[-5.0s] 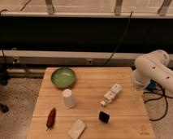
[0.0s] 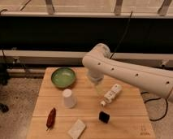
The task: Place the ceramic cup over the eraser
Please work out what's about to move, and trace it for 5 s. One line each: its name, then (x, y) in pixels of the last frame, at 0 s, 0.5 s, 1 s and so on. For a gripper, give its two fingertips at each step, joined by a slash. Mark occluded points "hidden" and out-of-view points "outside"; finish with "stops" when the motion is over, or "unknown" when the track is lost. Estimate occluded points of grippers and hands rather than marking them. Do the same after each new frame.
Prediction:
robot's right gripper: (100, 94)/(88, 78) (95, 94)/(83, 79) (91, 94)/(79, 80) (87, 95)/(74, 81) (84, 96)/(71, 83) (81, 97)/(68, 84) (80, 97)/(66, 85) (79, 98)/(65, 87) (79, 99)/(65, 88) (80, 100)/(65, 89) (80, 100)/(65, 90)

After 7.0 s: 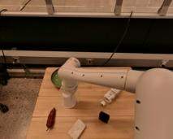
white ceramic cup: (69, 99) (70, 98) (71, 97) (72, 96) (73, 95) (74, 94) (75, 94) (78, 94) (81, 94) (84, 95) (88, 95)
robot's right gripper: (77, 102)/(62, 93) (77, 102)/(61, 93) (75, 101)/(61, 94) (71, 100)/(66, 98) (70, 98)/(69, 97) (72, 94)/(71, 93) (76, 90)/(75, 90) (82, 87)/(81, 86) (86, 85)/(85, 85) (88, 84)/(87, 84) (92, 86)/(91, 85)

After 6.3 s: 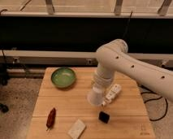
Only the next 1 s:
white ceramic cup: (96, 96) (98, 99) (98, 101)
robot's right gripper: (99, 93)/(97, 92) (100, 95)/(99, 95) (101, 97)/(99, 96)

